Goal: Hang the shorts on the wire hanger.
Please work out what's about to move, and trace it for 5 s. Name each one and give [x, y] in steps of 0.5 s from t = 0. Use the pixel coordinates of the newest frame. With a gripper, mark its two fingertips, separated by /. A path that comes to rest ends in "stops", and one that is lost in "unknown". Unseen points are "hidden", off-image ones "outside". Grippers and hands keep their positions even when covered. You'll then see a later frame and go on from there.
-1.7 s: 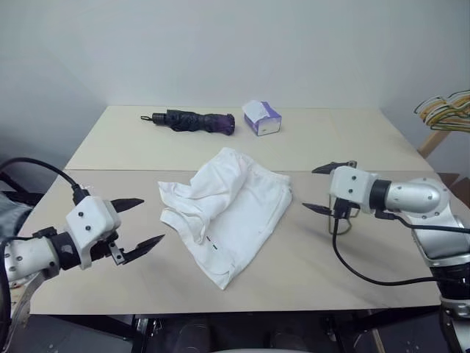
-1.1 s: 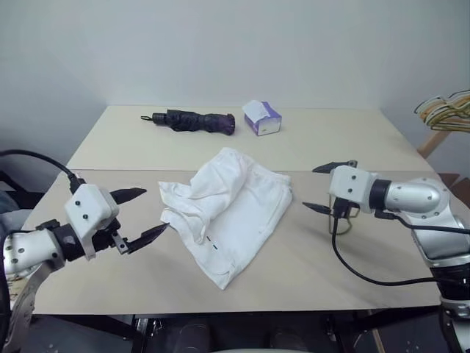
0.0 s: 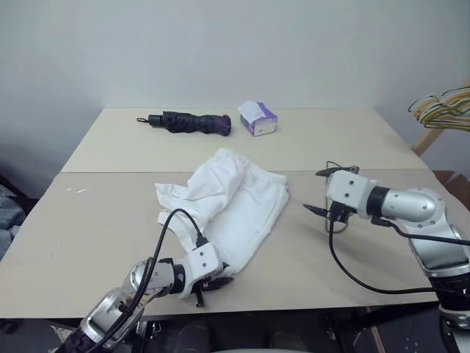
white shorts: [223, 211] [211, 208] [199, 204] [197, 207] [201, 215] [206, 181] [182, 89] [200, 179] [201, 228] [197, 244] [195, 245]
green wire hanger: [345, 197] [342, 196] [340, 196] [338, 195] [339, 196] [343, 197] [334, 194] stops
left gripper: [229, 265]/[234, 279] [191, 248]/[196, 258] [154, 231]/[157, 237] [141, 233]/[144, 238] [136, 244]/[139, 249] [151, 151]/[153, 154] [89, 35]/[93, 38] [118, 211]/[122, 215] [132, 288]/[131, 302] [146, 268]/[147, 296] [170, 206]/[178, 246]
right gripper: [315, 174]/[303, 204] [290, 185]/[285, 213] [265, 196]/[268, 222] [261, 211]/[264, 228] [272, 232]/[272, 238] [265, 158]/[265, 163] [286, 71]/[284, 75] [271, 193]/[272, 197] [270, 243]/[274, 254] [288, 231]/[285, 245] [312, 198]/[295, 209]

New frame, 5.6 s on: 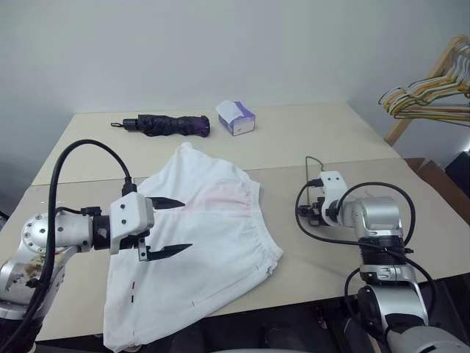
green wire hanger: [325, 191] [307, 172] [275, 129] [233, 113] [207, 113] [204, 114] [199, 106] [192, 100] [185, 95] [191, 97] [223, 59]
left gripper: [186, 204]/[192, 244] [195, 186]/[203, 217] [207, 146]/[215, 155] [209, 121]/[215, 122] [206, 118]/[209, 121] [204, 121]/[207, 124] [199, 120]/[203, 122] [192, 116]/[195, 119] [185, 112]/[188, 116] [190, 114]/[194, 120] [197, 128]/[208, 141]
right gripper: [310, 209]/[299, 210] [300, 196]/[295, 198] [284, 171]/[280, 174] [257, 169]/[254, 172] [238, 173]/[236, 176] [244, 168]/[234, 181] [274, 171]/[266, 191] [257, 176]/[253, 196] [233, 181]/[232, 200] [230, 187]/[229, 195] [239, 168]/[237, 171]

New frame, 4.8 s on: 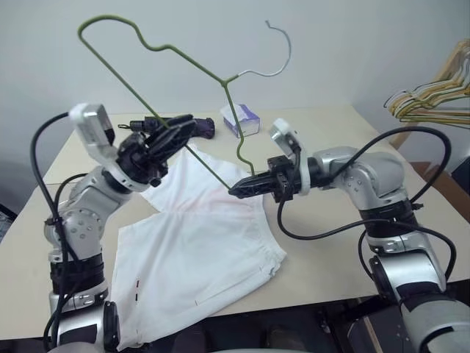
white shorts: [195, 246] [195, 246] [195, 246] [195, 245] [195, 245] [199, 243] [199, 242] [197, 242] [197, 242] [203, 235] [204, 229]
green wire hanger: [195, 98] [257, 103] [311, 217] [318, 224] [305, 220] [292, 211] [278, 206] [271, 206] [269, 208] [277, 188] [269, 168]
left gripper: [192, 115]/[197, 123] [196, 151]/[210, 169] [191, 191]/[206, 219] [194, 200]/[208, 229] [194, 201]/[208, 230] [198, 203]/[213, 232] [200, 203]/[215, 232] [201, 204]/[216, 233] [201, 207]/[216, 235] [201, 207]/[215, 236] [206, 186]/[219, 220]
right gripper: [230, 189]/[228, 193] [269, 197]/[268, 200] [325, 269]/[325, 272] [331, 275]/[331, 278] [325, 271]/[326, 274] [316, 258]/[317, 261] [308, 252]/[309, 255] [305, 251]/[306, 254] [304, 251]/[306, 254] [303, 232]/[304, 235] [297, 214]/[298, 217]

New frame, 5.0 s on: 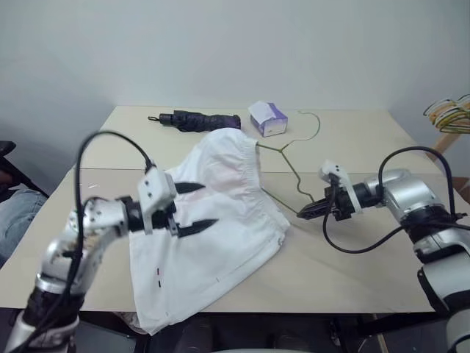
white shorts: [204, 229] [191, 235] [184, 240] [179, 243] [176, 241] [170, 238] [173, 233] [181, 227] [208, 229] [219, 216] [226, 205]
green wire hanger: [269, 168] [245, 168] [227, 172] [222, 171] [212, 163] [205, 151] [200, 146] [194, 146] [191, 166] [198, 163] [202, 159]
left gripper: [206, 186]/[219, 220] [180, 111]/[185, 152] [208, 157]/[199, 190] [195, 169]/[200, 176] [187, 163]/[190, 168] [181, 153]/[184, 157] [175, 149]/[178, 153] [167, 150]/[170, 154] [164, 168]/[167, 171] [168, 164]/[171, 167] [173, 163]/[176, 166]
right gripper: [297, 214]/[298, 217] [287, 204]/[288, 207] [275, 203]/[275, 205] [272, 201]/[273, 203] [288, 170]/[279, 185] [276, 185]/[260, 200] [257, 205]/[247, 213] [254, 202]/[255, 205] [272, 190]/[273, 193] [271, 151]/[272, 154] [265, 138]/[264, 148]

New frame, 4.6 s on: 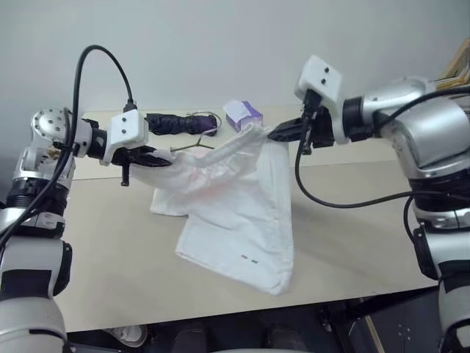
white shorts: [224, 203] [226, 206] [228, 209] [229, 210] [229, 211] [228, 211] [232, 214] [265, 210] [343, 186] [418, 181] [439, 192]
green wire hanger: [199, 159] [203, 159] [206, 160] [209, 160] [209, 161] [210, 161] [218, 163] [272, 159] [387, 140] hidden hidden
left gripper: [170, 161]/[173, 164] [174, 163]/[177, 166] [179, 166]/[182, 169] [181, 167]/[184, 170] [182, 167]/[185, 170] [183, 166]/[186, 169] [175, 140]/[183, 157] [176, 114]/[192, 149] [204, 139]/[219, 170] [211, 136]/[225, 171] [215, 135]/[229, 172]
right gripper: [267, 135]/[268, 138] [265, 139]/[264, 151] [262, 144]/[259, 164] [260, 146]/[255, 170] [257, 148]/[251, 168] [251, 155]/[247, 167] [257, 165]/[255, 169] [303, 170]/[302, 174] [396, 157]/[396, 161] outside outside

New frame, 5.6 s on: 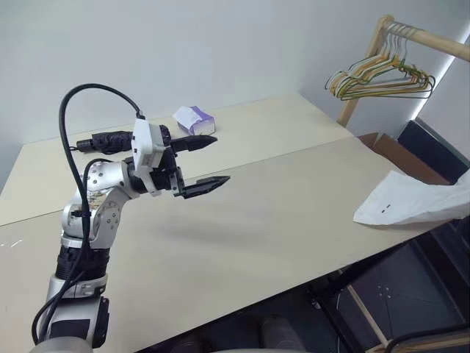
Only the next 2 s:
white shorts: [439, 197] [439, 202] [441, 206] [448, 220] [457, 235]
left gripper: [218, 139]/[231, 176] [216, 138]/[229, 176] [212, 137]/[226, 174] [188, 144]/[207, 177] [165, 153]/[189, 181]

